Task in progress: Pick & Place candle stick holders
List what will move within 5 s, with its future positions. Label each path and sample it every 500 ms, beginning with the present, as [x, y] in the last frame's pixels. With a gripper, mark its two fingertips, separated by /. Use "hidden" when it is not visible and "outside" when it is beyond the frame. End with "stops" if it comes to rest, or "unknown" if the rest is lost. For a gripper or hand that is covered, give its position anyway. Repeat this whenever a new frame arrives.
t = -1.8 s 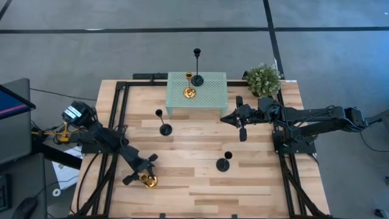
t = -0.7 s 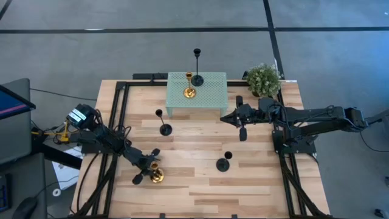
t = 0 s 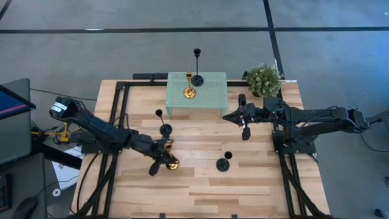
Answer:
gold candlestick holder: [171, 158] [181, 142] [189, 129] [197, 121] [197, 118] [197, 118] [198, 118] [198, 117] [205, 110] [211, 102] [212, 95]
robot's left gripper: [177, 161]/[177, 163] [187, 141]/[187, 143] [194, 125]/[194, 127] [203, 120]/[203, 122] [202, 117]/[203, 119] [202, 117]/[203, 119] [202, 116]/[202, 119] [201, 114]/[202, 120] [195, 107]/[197, 116] [181, 111]/[182, 120] [176, 129]/[175, 137]
robot's right gripper: [223, 118]/[223, 118] [218, 125]/[218, 125] [218, 113]/[218, 113] [207, 115]/[207, 109] [196, 120]/[196, 113] [194, 117]/[194, 115] [194, 115]/[194, 115] [195, 114]/[195, 114] [205, 107]/[205, 107] [215, 98]/[215, 98] [210, 93]/[210, 93]

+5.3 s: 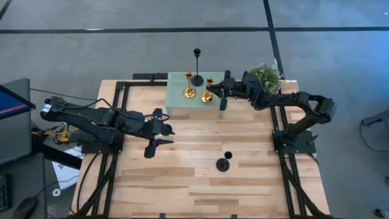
robot's right gripper: [206, 87]/[206, 87] [201, 85]/[201, 85] [202, 83]/[202, 83] [202, 84]/[202, 84] [202, 85]/[203, 83] [212, 86]/[214, 79] [235, 98]/[236, 91] [242, 128]/[241, 124] [239, 143]/[238, 139] [233, 157]/[229, 148] [226, 163]/[223, 156]

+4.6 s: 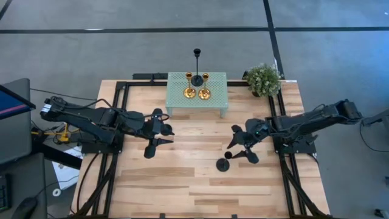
black candlestick holder: [224, 162] [224, 162] [224, 162] [226, 153] [228, 130] [225, 100] [223, 88] [220, 75] stops
robot's right gripper: [232, 158]/[228, 149] [225, 164]/[222, 157] [224, 166]/[222, 163] [221, 159]/[220, 159] [227, 131]/[227, 131] [222, 98]/[222, 98] [217, 80]/[217, 80] [217, 76]/[217, 76] [216, 76]/[216, 76] [215, 76]/[216, 74] [225, 77]/[228, 70]

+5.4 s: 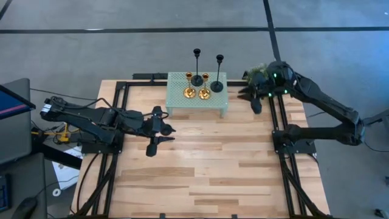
robot's left gripper: [175, 130]/[174, 137] [170, 119]/[170, 122] [161, 127]/[161, 127] [157, 134]/[157, 134] [157, 136]/[158, 137] [160, 133]/[163, 139] [161, 122]/[167, 131] [163, 118]/[170, 125] [165, 125]/[170, 132] [161, 126]/[166, 132] [162, 120]/[167, 126]
robot's right gripper: [238, 97]/[238, 93] [231, 114]/[231, 114] [228, 118]/[228, 118] stops

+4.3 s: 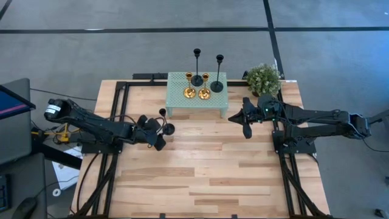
black candlestick holder: [167, 122] [166, 121] [166, 120] [166, 119] [165, 122] [166, 130] [166, 120] [166, 90] [169, 71] [176, 70] [178, 70]
robot's left gripper: [161, 126]/[166, 132] [160, 122]/[165, 128] [165, 117]/[170, 123] [162, 111]/[168, 116] [167, 117]/[167, 117] [168, 129]/[169, 129] [168, 122]/[168, 123] [166, 86]/[166, 87] [170, 69]/[170, 69] [180, 69]/[181, 69] [178, 68]/[178, 68]

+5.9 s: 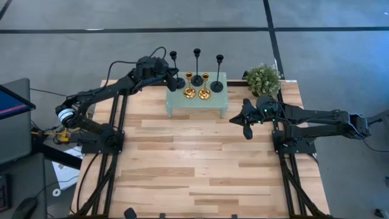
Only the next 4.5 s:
robot's left gripper: [178, 69]/[178, 69] [177, 68]/[179, 69] [176, 66]/[180, 70] [169, 64]/[174, 71] [151, 82]/[152, 85] [150, 99]/[150, 99] [142, 112]/[142, 112] [141, 116]/[141, 116] stops
robot's right gripper: [229, 121]/[229, 121] [229, 121]/[229, 121] [230, 123]/[230, 123] [230, 123]/[230, 123] [229, 122]/[229, 122] [228, 121]/[228, 121] [234, 119]/[234, 119] [243, 109]/[243, 109] [248, 113]/[248, 113] [253, 114]/[253, 114]

